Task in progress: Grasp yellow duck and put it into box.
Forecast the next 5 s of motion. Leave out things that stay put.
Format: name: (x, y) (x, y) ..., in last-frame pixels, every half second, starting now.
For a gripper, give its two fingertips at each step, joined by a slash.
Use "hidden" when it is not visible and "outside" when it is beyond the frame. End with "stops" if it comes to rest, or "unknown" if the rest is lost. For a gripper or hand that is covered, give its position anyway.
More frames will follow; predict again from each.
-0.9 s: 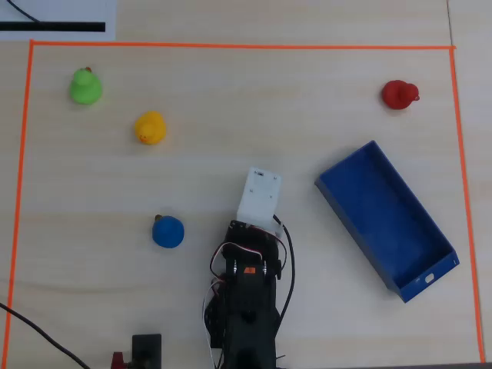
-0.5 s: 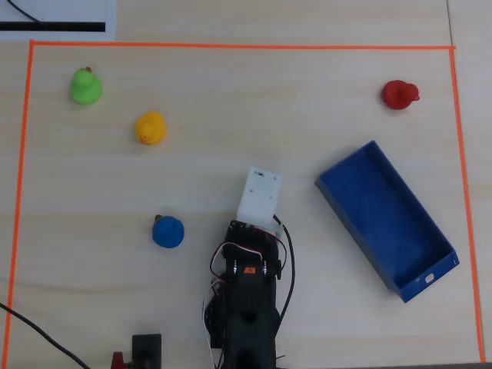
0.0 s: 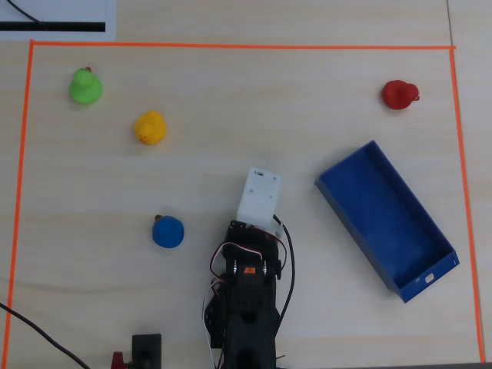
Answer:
yellow rubber duck: (150, 128) (150, 128) (150, 128) (150, 128) (150, 128) (150, 128) (150, 128) (152, 127) (236, 100) (349, 137) (400, 189)
gripper: (249, 228)/(249, 228) (249, 228)/(249, 228) (249, 228)/(249, 228) (249, 227)/(247, 227) (234, 181)/(175, 165) (166, 167)/(106, 152) (161, 146)/(107, 128) (166, 135)/(122, 120) (197, 119)/(190, 116) (397, 161)/(393, 156) (410, 196)/(402, 185)

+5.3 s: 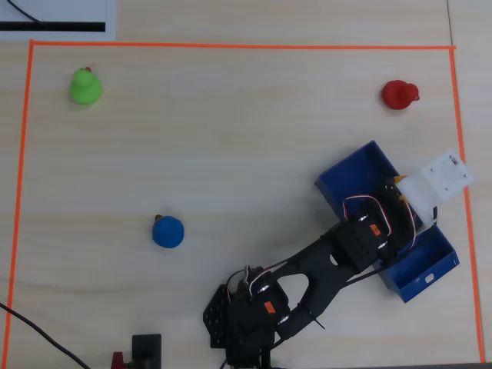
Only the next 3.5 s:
yellow rubber duck: (399, 191) hidden (379, 202) stops
gripper: (409, 201)/(397, 184) (409, 202)/(378, 158) (319, 147)/(289, 118) (258, 185)/(205, 166) (240, 227)/(190, 215) (241, 226)/(240, 226) (241, 226)/(239, 226) unknown

